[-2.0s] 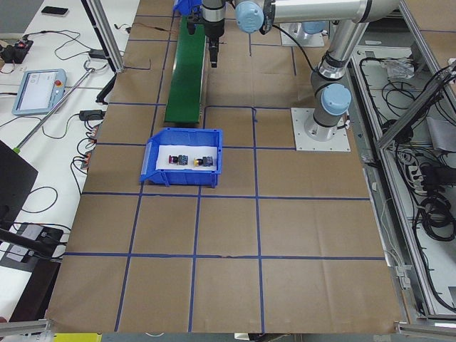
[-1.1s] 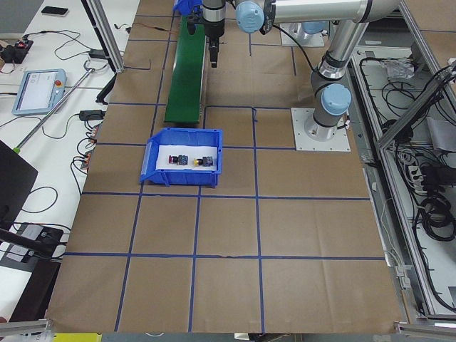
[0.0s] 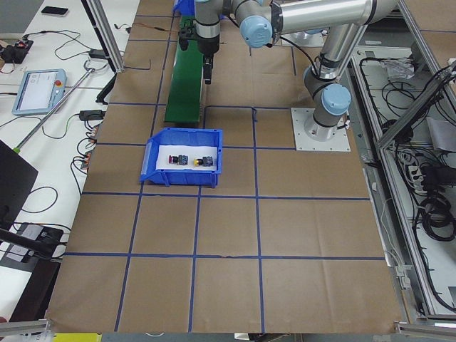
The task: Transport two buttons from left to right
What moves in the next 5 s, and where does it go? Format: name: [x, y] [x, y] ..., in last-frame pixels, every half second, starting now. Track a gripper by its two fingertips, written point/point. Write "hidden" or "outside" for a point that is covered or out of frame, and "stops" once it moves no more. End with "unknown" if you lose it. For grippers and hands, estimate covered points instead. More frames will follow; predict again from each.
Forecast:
yellow push button: [203, 162] [203, 162] [203, 162] [203, 162] [203, 162] [203, 162] [203, 162] [203, 160] [203, 157] [192, 145] [181, 114]
robot's left gripper: [208, 86]/[209, 70] [208, 107]/[209, 90] [203, 128]/[204, 110] [192, 155]/[194, 136] [196, 161]/[197, 143] [203, 165]/[203, 148] [203, 171]/[203, 154] [202, 168]/[202, 157] [201, 162]/[201, 154] [191, 151]/[191, 143] [179, 123]/[180, 116]

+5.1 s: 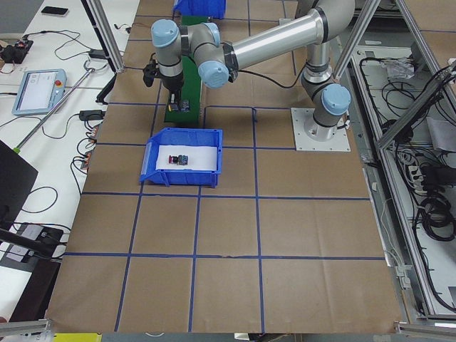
yellow push button: [179, 106] [181, 100] [183, 96] [183, 97] [184, 95] [184, 92] [185, 88] [185, 85] [186, 82] [186, 79] [186, 76]
robot's left gripper: [178, 114]/[179, 107] [182, 94]/[183, 88] [182, 103]/[183, 97] [179, 103]/[181, 93] [176, 90]/[178, 76] [174, 88]/[176, 74] [170, 117]/[173, 101] [172, 147]/[176, 129] [172, 159]/[176, 142] [175, 166]/[178, 149] [175, 169]/[178, 153]

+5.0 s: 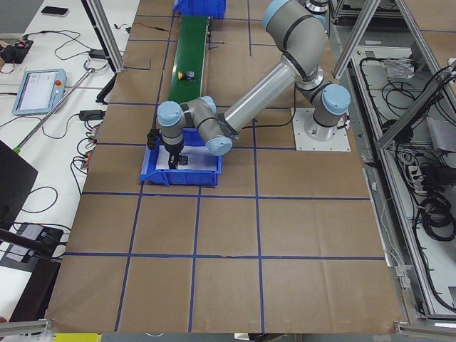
red push button: [178, 160] [177, 149] [177, 139] [176, 128] [182, 106] [185, 93] [183, 97] [182, 100] [181, 100] [182, 99] [182, 96]
robot's left gripper: [175, 169]/[178, 153] [174, 167]/[176, 159] [169, 156]/[170, 150] [173, 137]/[174, 130] [178, 109]/[179, 103] [185, 95]/[184, 90] [183, 102]/[183, 97] [180, 106]/[180, 102] [178, 106]/[178, 101] [175, 105]/[175, 91] [179, 91]/[178, 77]

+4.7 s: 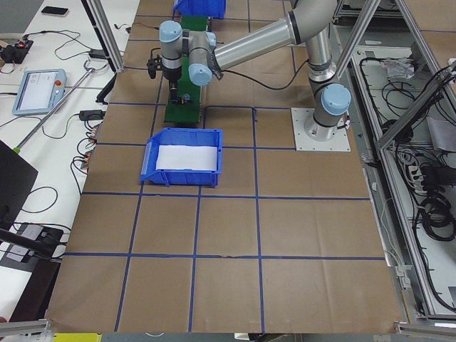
yellow push button: hidden hidden [190, 43] [191, 41] [191, 38] [191, 35] [191, 34] [192, 32] [191, 26] hidden hidden
red push button: [182, 98] [182, 95] [183, 92] [183, 89] [183, 85] [184, 82] [184, 79] [184, 77] [185, 74] [185, 71] [186, 68]
robot's left gripper: [174, 101]/[173, 87] [185, 83]/[186, 69] [205, 67]/[207, 53] [216, 64]/[219, 51] stops
robot's right gripper: outside [202, 1]/outside [202, 9]/outside [197, 14]/[198, 5] [193, 24]/[194, 15] [189, 29]/[190, 20] [190, 33]/[191, 24] [193, 39]/[194, 31] [194, 33]/[194, 29] [189, 15]/[190, 11] outside

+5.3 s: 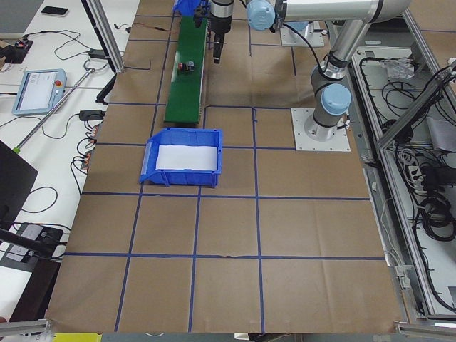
red push button: [186, 66] [186, 63] [187, 61] [187, 58] [188, 55] [188, 52] [188, 49] [189, 47] [189, 44] [189, 41] [190, 39]
robot's right gripper: outside outside [212, 5]/[212, 1] [214, 7]/[214, 3] [212, 3]/outside outside outside outside outside [202, 3]/outside [201, 7]/outside

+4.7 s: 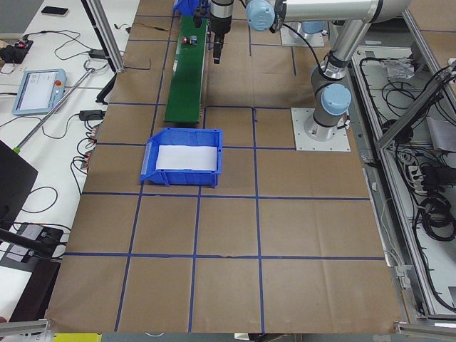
red push button: [190, 40] [190, 38] [190, 35] [190, 33] [190, 24] [190, 15] hidden hidden hidden hidden hidden
robot's right gripper: [202, 4]/outside [196, 10]/[199, 1] [190, 16]/[193, 7] [190, 27]/[192, 18] [191, 36]/[193, 28] [192, 25]/[194, 21] outside outside outside outside [196, 1]/outside

